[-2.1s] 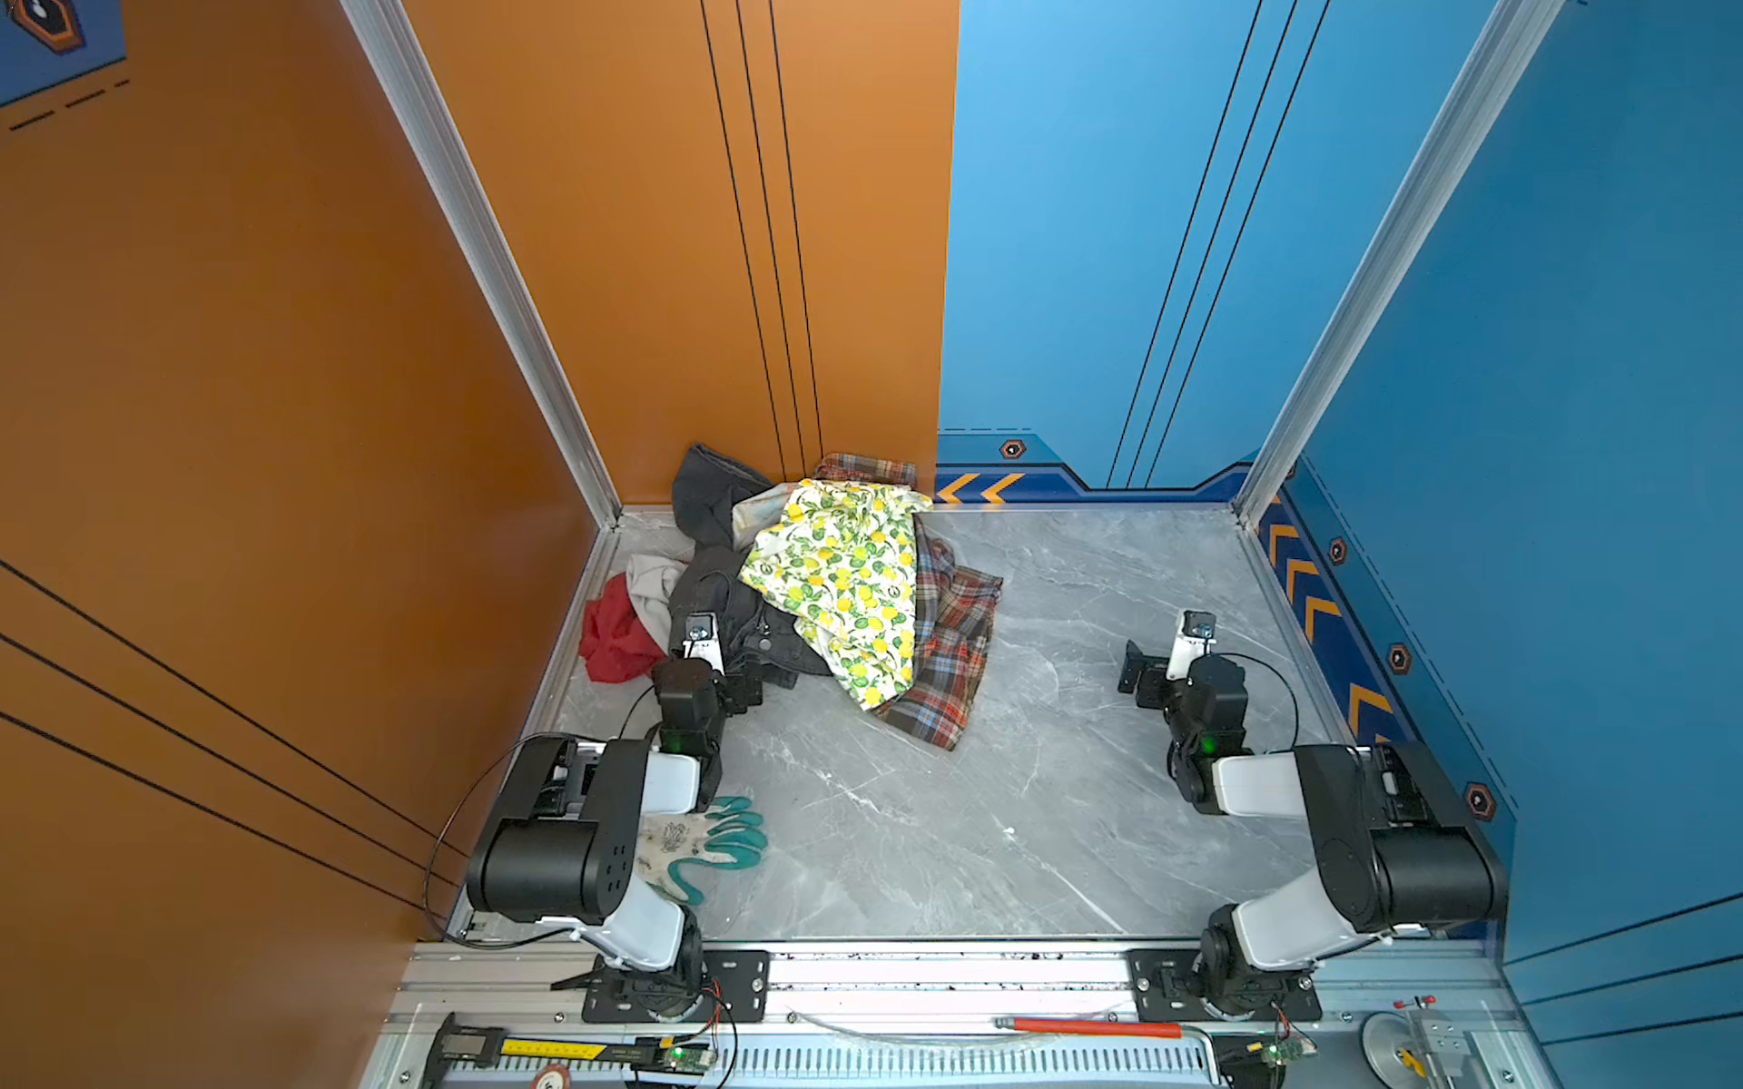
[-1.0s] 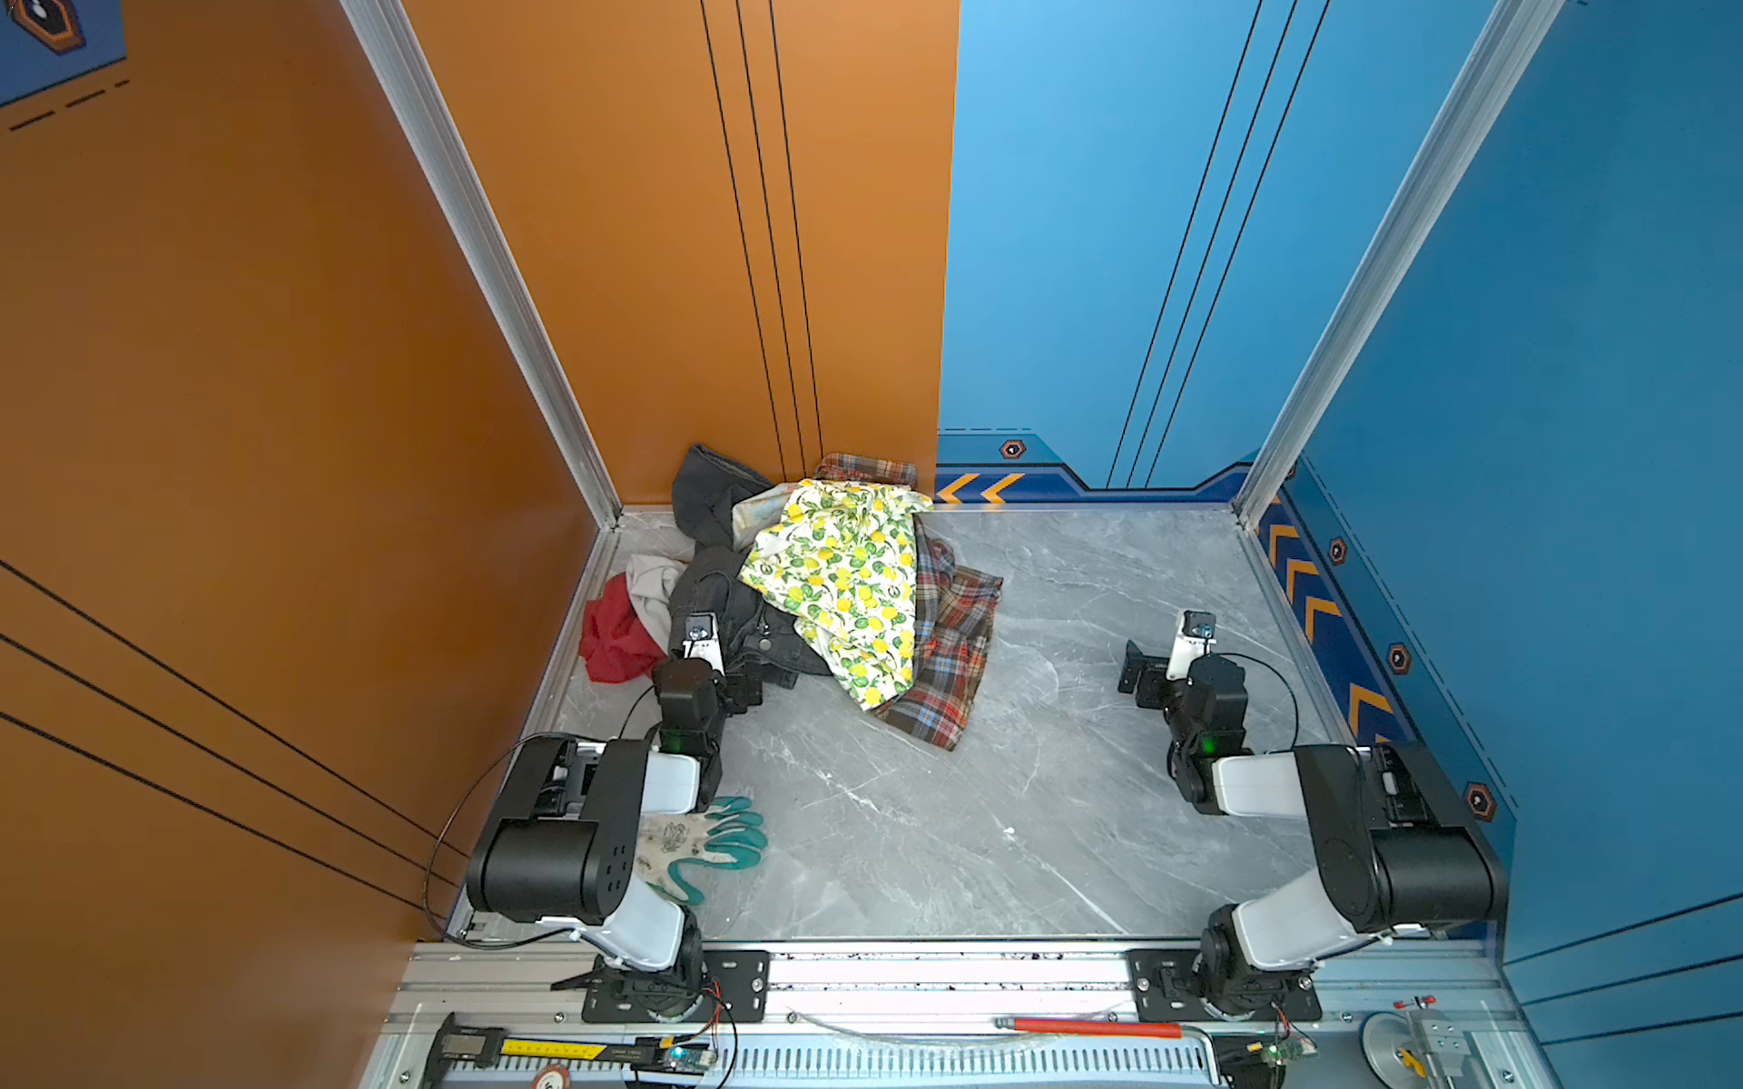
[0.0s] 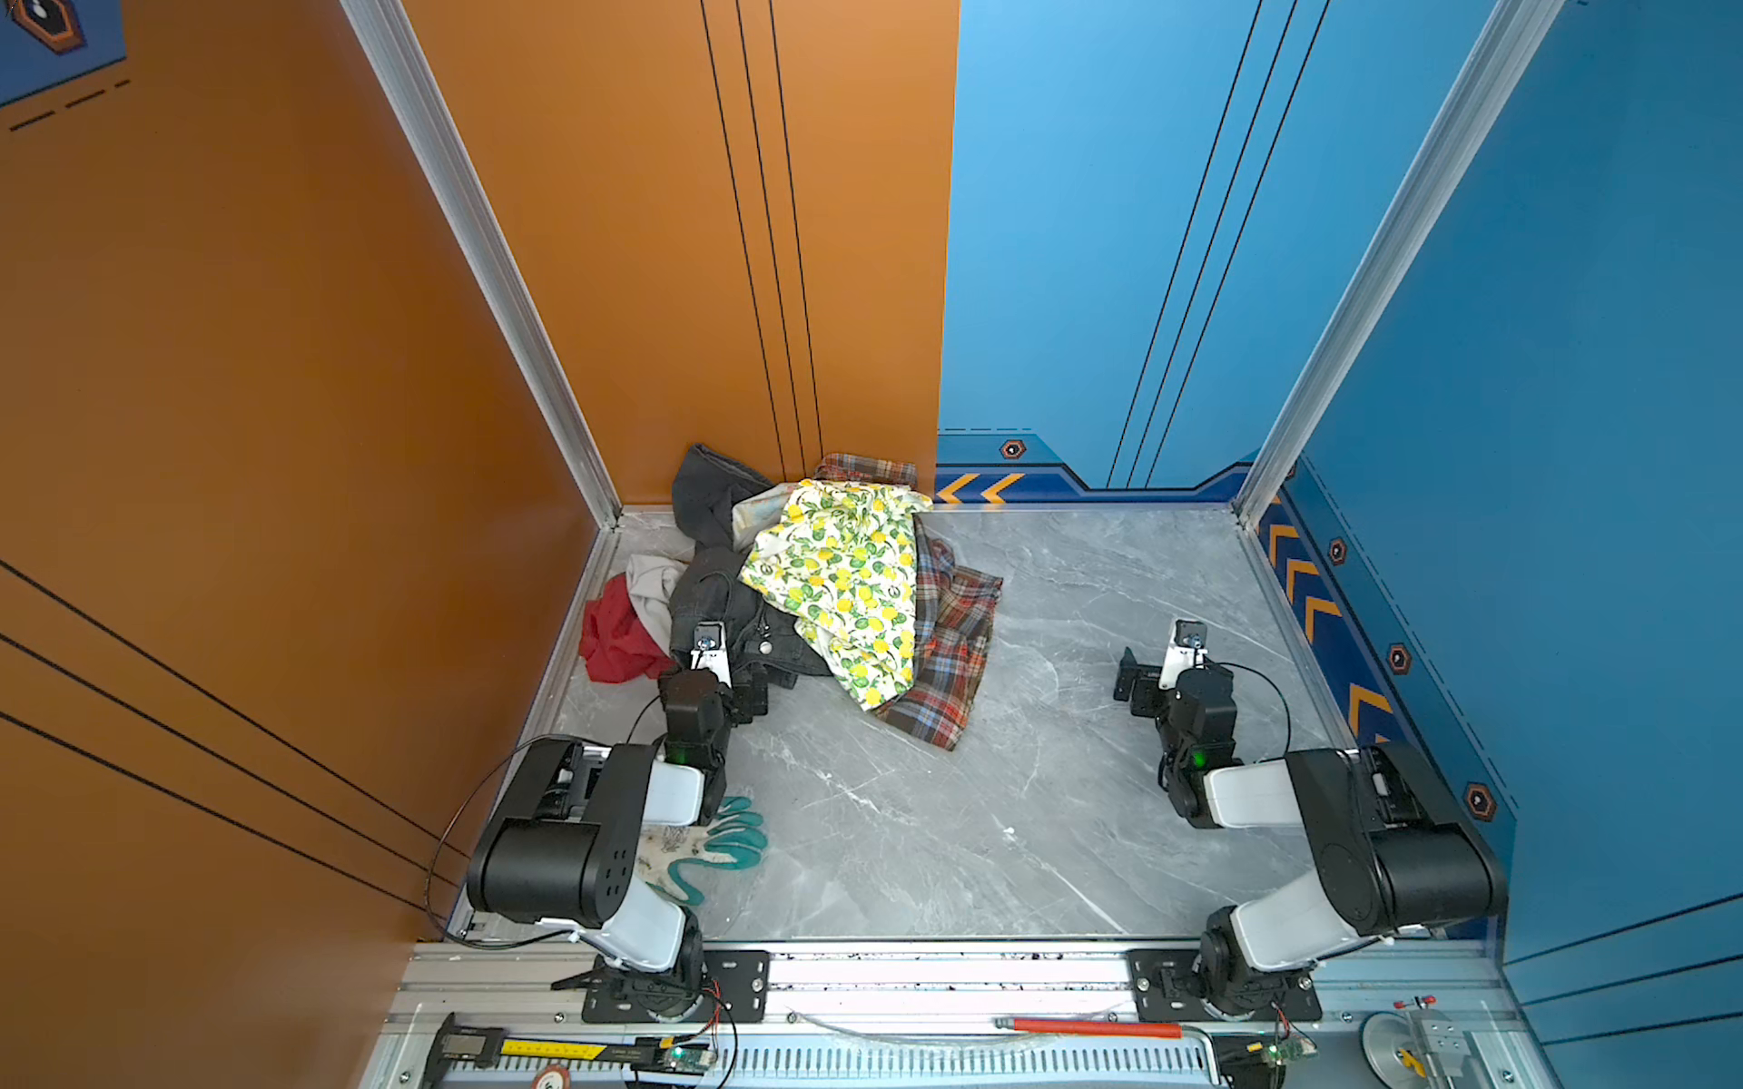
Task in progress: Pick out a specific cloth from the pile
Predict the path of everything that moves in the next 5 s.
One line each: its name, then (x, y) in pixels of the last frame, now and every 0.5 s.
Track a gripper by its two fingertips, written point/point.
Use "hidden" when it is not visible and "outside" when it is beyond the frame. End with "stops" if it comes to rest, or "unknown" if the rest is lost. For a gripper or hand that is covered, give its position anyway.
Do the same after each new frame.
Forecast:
left gripper: (678, 656)/(760, 656) (684, 651)/(765, 651) (679, 629)/(763, 629) (662, 594)/(752, 594) (673, 580)/(762, 583) (719, 578)/(779, 592) (804, 583)/(837, 605) (895, 640)/(896, 681) (907, 672)/(881, 718) (903, 664)/(877, 711) (865, 629)/(855, 670)
right gripper: (1125, 648)/(1196, 653) (1136, 637)/(1209, 645) (1146, 628)/(1226, 641) (1158, 615)/(1239, 634) (1130, 578)/(1189, 597) (1019, 575)/(1038, 587) (962, 591)/(971, 619) (940, 603)/(952, 629) (926, 601)/(937, 622) (917, 584)/(922, 597) (901, 531)/(907, 542)

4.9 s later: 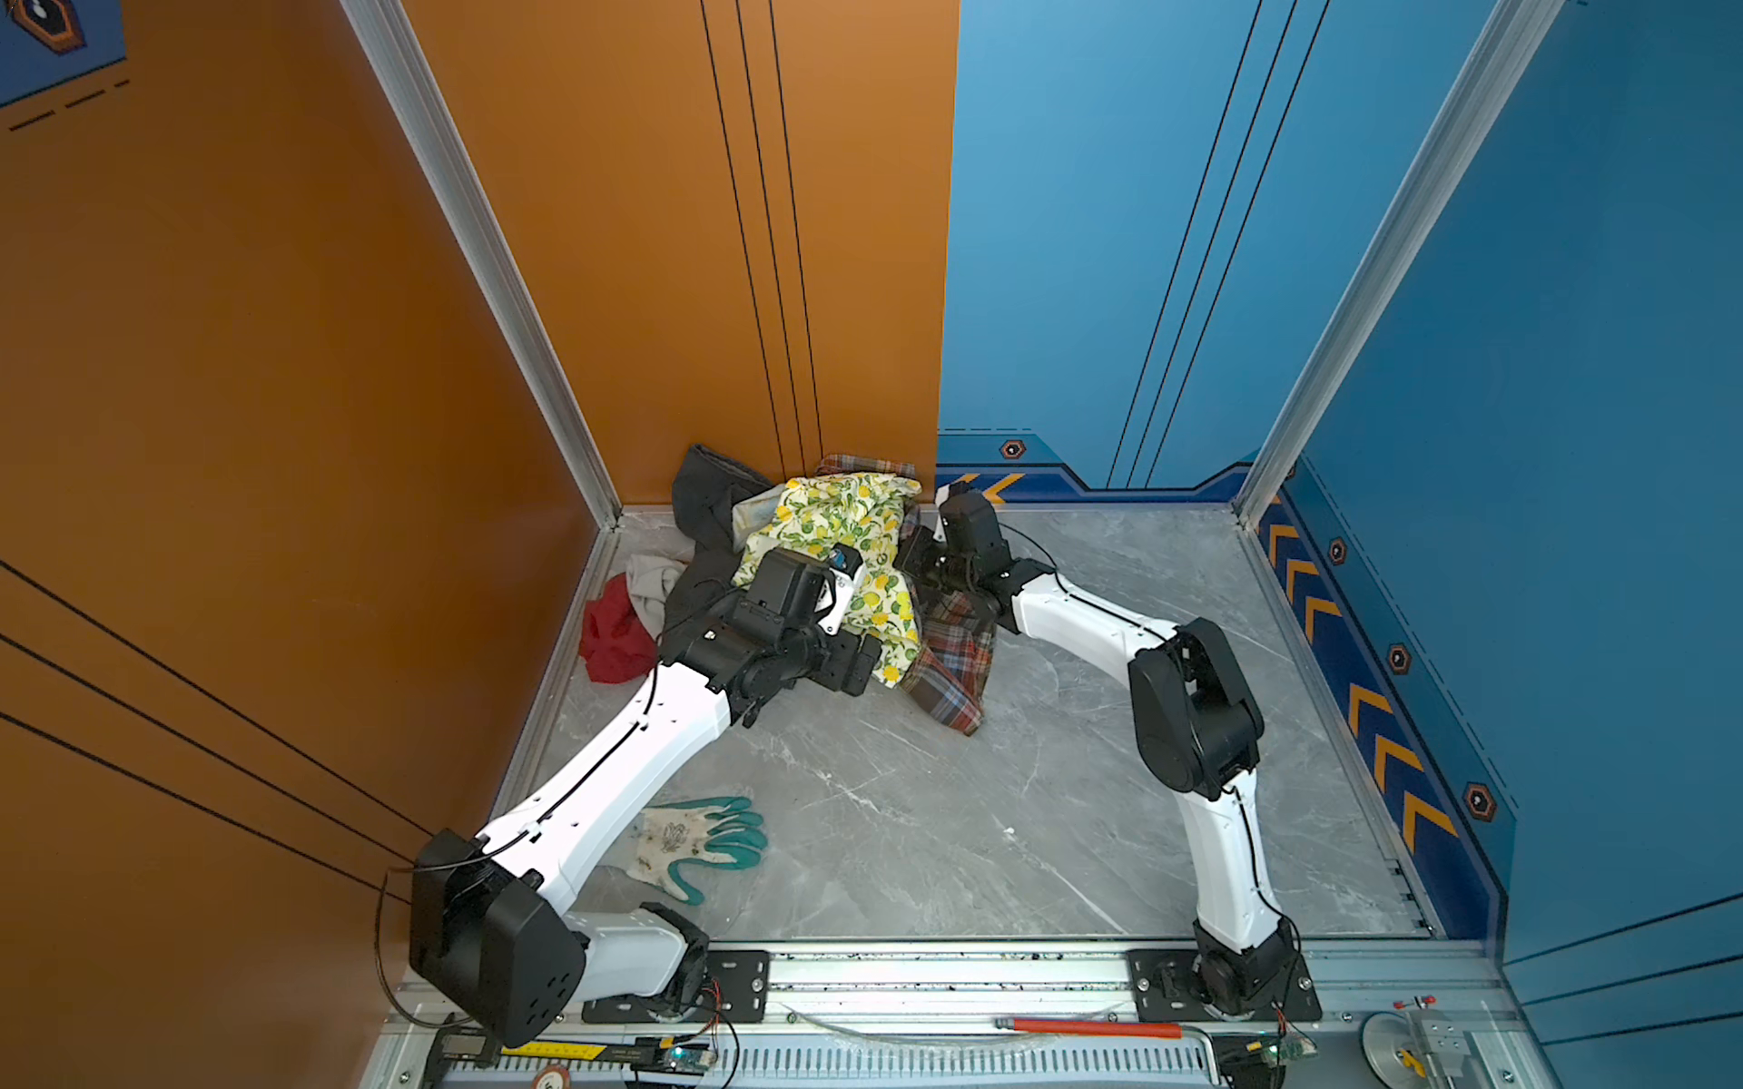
red plaid cloth: (937, 607) (950, 569) (937, 512) (938, 479) (964, 481) (1003, 472) (1019, 482) (1015, 490) (1003, 459) (1010, 491) (999, 484)
lemon print cloth: (844, 561) (842, 544) (833, 547) (847, 572) (841, 574) (839, 574) (839, 574) (842, 583) (847, 594) stops
left gripper: (885, 640)/(866, 689) (782, 585)/(809, 596) (768, 577)/(801, 583) (820, 582)/(837, 602) (974, 536)/(968, 560) (992, 495)/(986, 514) (997, 482)/(991, 504) (1001, 468)/(996, 492) (1031, 432)/(1025, 446) (1051, 459)/(1046, 473) (1009, 451)/(1004, 465)
right gripper: (901, 547)/(907, 558) (901, 466)/(907, 476) (918, 373)/(923, 384) (928, 343)/(934, 354) (966, 347)/(975, 352) (1075, 410)/(1086, 413) (1100, 471)/(1122, 476) (1077, 514)/(1120, 516) (1056, 546)/(1122, 533) (1001, 535)/(1038, 517) (1020, 503)/(1036, 493)

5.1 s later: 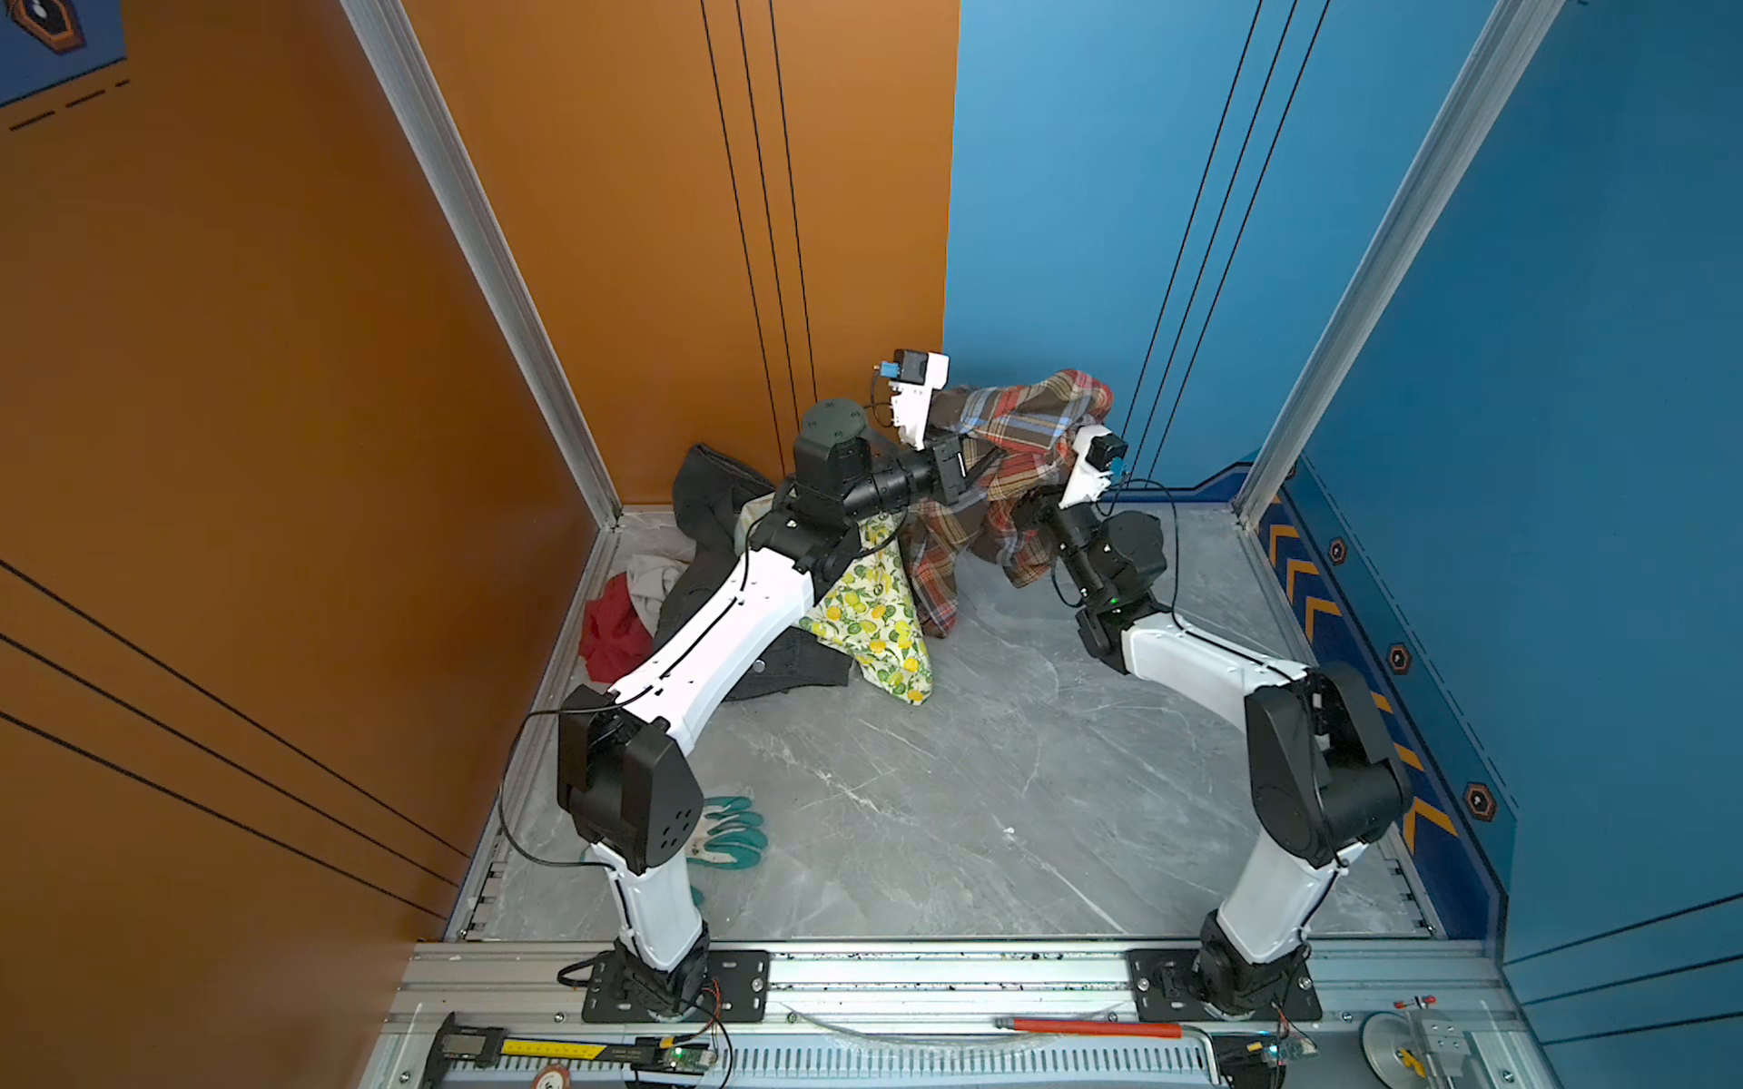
red plaid cloth: (997, 482) (1038, 487) (1164, 431) (1197, 448) (1186, 577) (1175, 616) stops
left gripper: (1002, 449)/(997, 463) (999, 476)/(1005, 493) (1013, 527)/(993, 555) (994, 581)/(962, 619) (939, 603)/(916, 647) (894, 610)/(881, 654) (836, 587)/(827, 636) (784, 564)/(793, 605) (728, 571)/(773, 591) (680, 603)/(756, 608) (663, 632)/(753, 632)
right gripper: (1024, 498)/(1038, 490) (1092, 457)/(1100, 452) (1209, 378)/(1217, 370) (1243, 375)/(1251, 367) (1212, 519)/(1220, 513) (1188, 565)/(1196, 559) (1156, 571)/(1167, 564) (1153, 531)/(1184, 524) (1152, 490)/(1200, 493) (1144, 544)/(1209, 553) (1139, 624)/(1212, 631)

